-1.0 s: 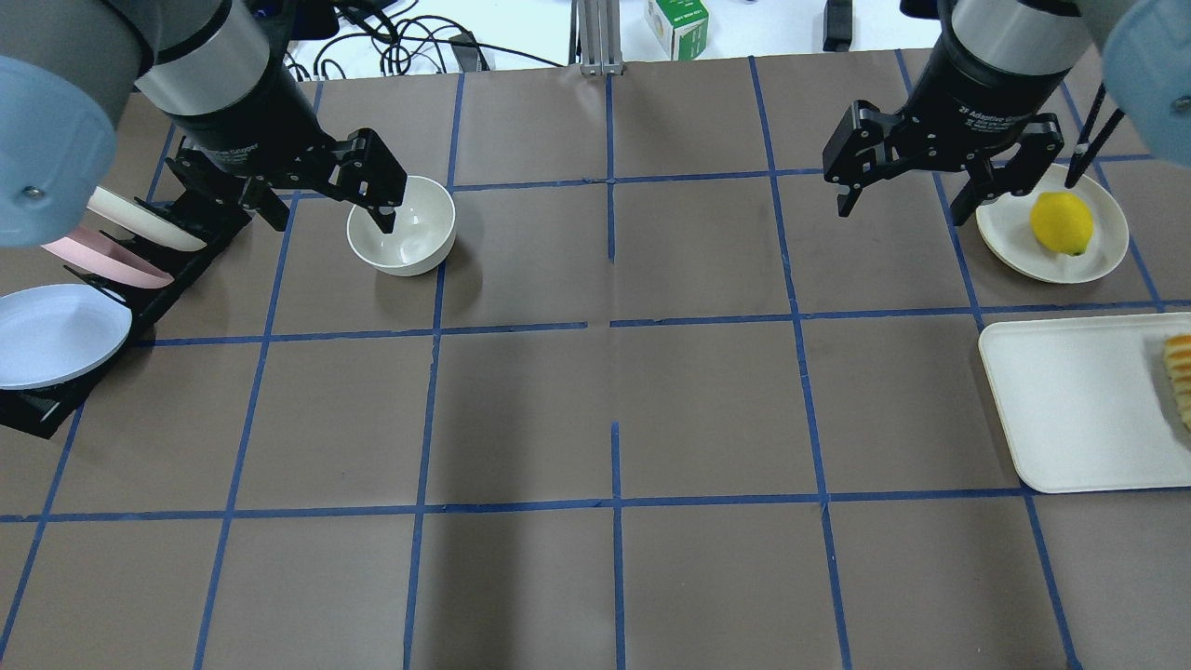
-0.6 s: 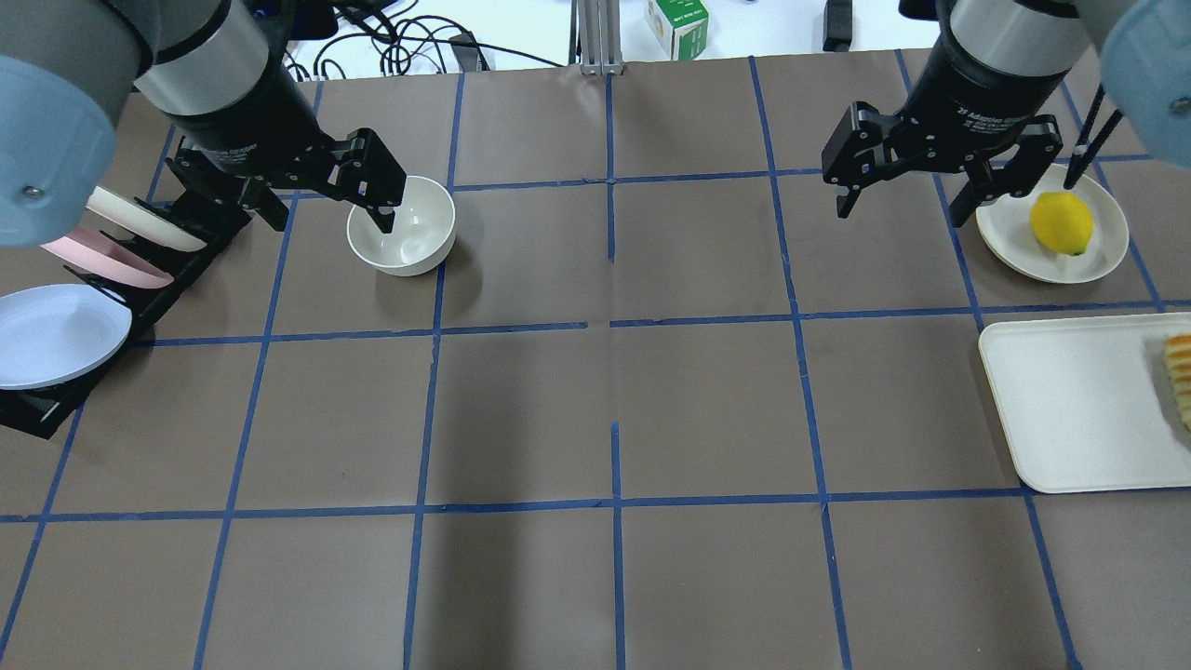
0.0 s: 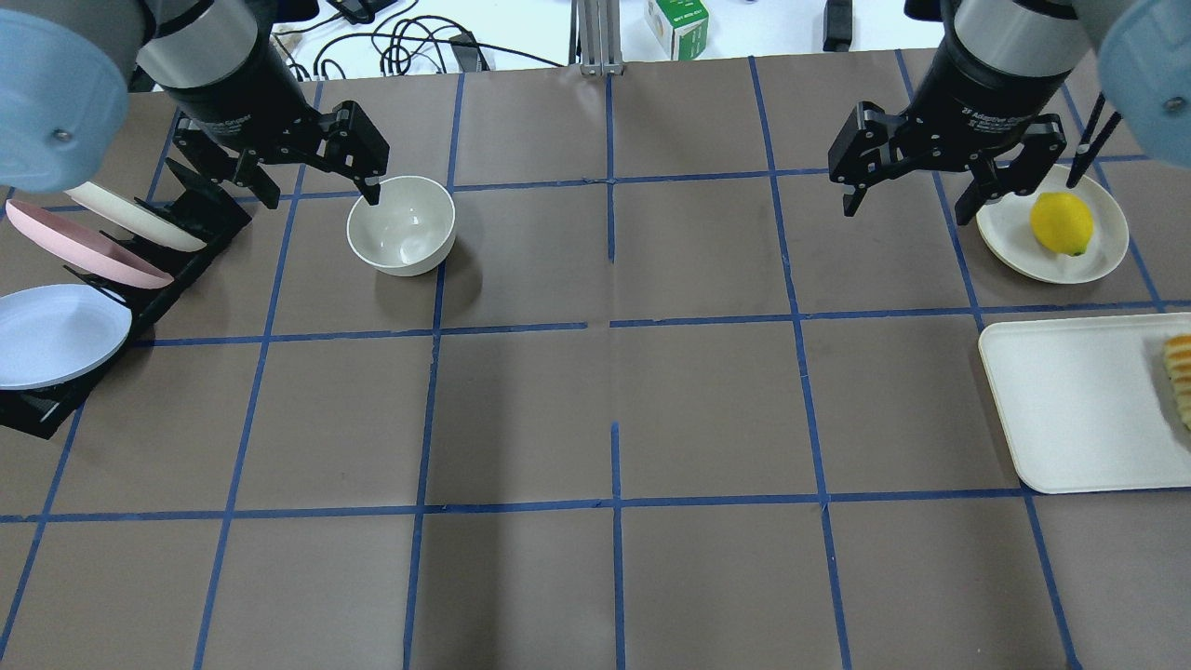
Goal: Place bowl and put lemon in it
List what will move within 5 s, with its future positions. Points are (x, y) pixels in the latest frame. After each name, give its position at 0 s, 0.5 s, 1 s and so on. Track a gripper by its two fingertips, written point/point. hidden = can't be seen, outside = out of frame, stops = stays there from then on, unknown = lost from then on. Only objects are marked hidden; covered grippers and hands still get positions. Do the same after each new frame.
white bowl: (402, 225) (402, 225) (402, 225) (402, 225) (402, 225) (404, 225) (408, 224) (476, 234) (586, 267) (617, 284) (609, 292)
yellow lemon: (1063, 223) (1063, 223) (1063, 223) (1063, 223) (1063, 223) (1063, 223) (1063, 223) (1065, 221) (1081, 203) (1091, 170) (1042, 142)
robot's left gripper: (282, 201)/(373, 196) (299, 193)/(373, 191) (308, 229)/(372, 227) (325, 235)/(379, 233) (350, 246)/(366, 245) (356, 238)/(356, 238) (358, 227)/(358, 227) (405, 231)/(405, 231) (539, 282)/(539, 282) (565, 299)/(565, 299) (552, 306)/(552, 306)
robot's right gripper: (853, 209)/(956, 218) (944, 196)/(1041, 208) (1025, 187)/(1110, 187) (1066, 203)/(1140, 194) (1062, 211)/(1129, 193) (1051, 215)/(1111, 191) (1045, 229)/(1103, 205) (1050, 238)/(1103, 219) (1068, 221)/(1108, 207) (1081, 178)/(1129, 170) (988, 144)/(1042, 142)

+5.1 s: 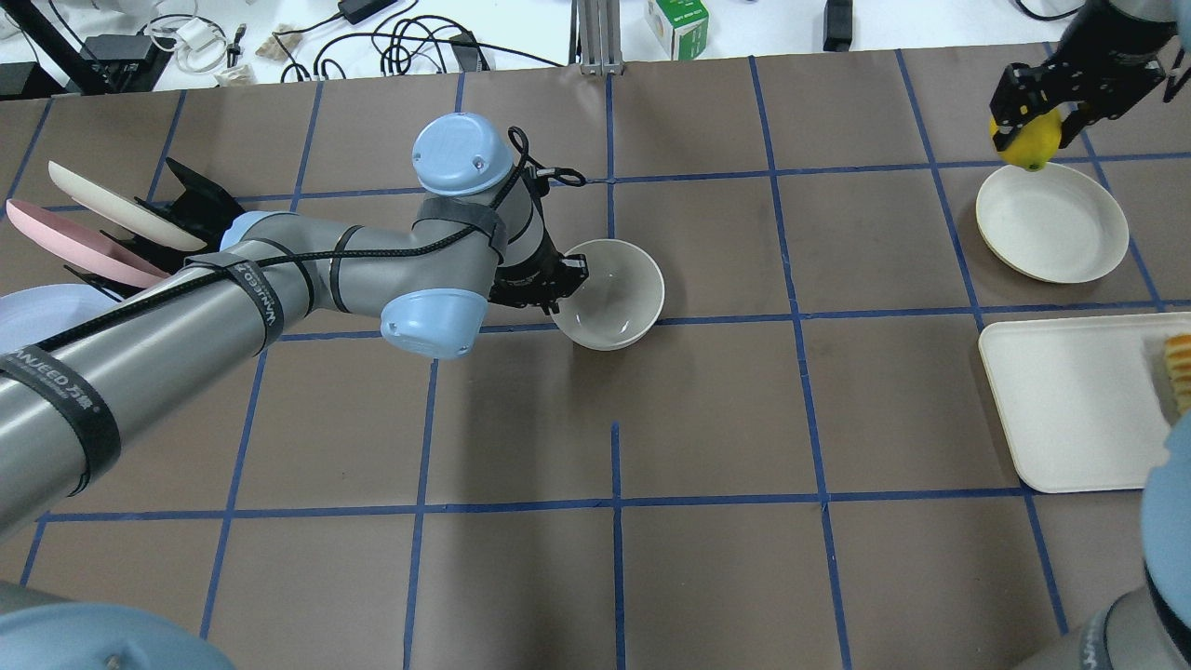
yellow lemon: (1029, 138) (860, 150) (722, 203) (646, 250) (614, 278) (604, 295) (601, 302) stops
robot's left gripper: (551, 308)/(551, 308) (501, 288)/(552, 273) (370, 222)/(450, 216) (291, 200)/(382, 204) (286, 239)/(383, 229) (315, 222)/(411, 214) (318, 217)/(414, 209) (317, 195)/(413, 184) (321, 184)/(416, 173) stops
robot's right gripper: (963, 143)/(1018, 141) (821, 158)/(876, 158) (694, 212)/(747, 215) (620, 258)/(671, 259) (593, 284)/(641, 284) (582, 301)/(628, 300) (582, 311)/(627, 309) (572, 297)/(640, 296) (640, 226)/(717, 232) (784, 181)/(876, 198) (827, 190)/(928, 207)

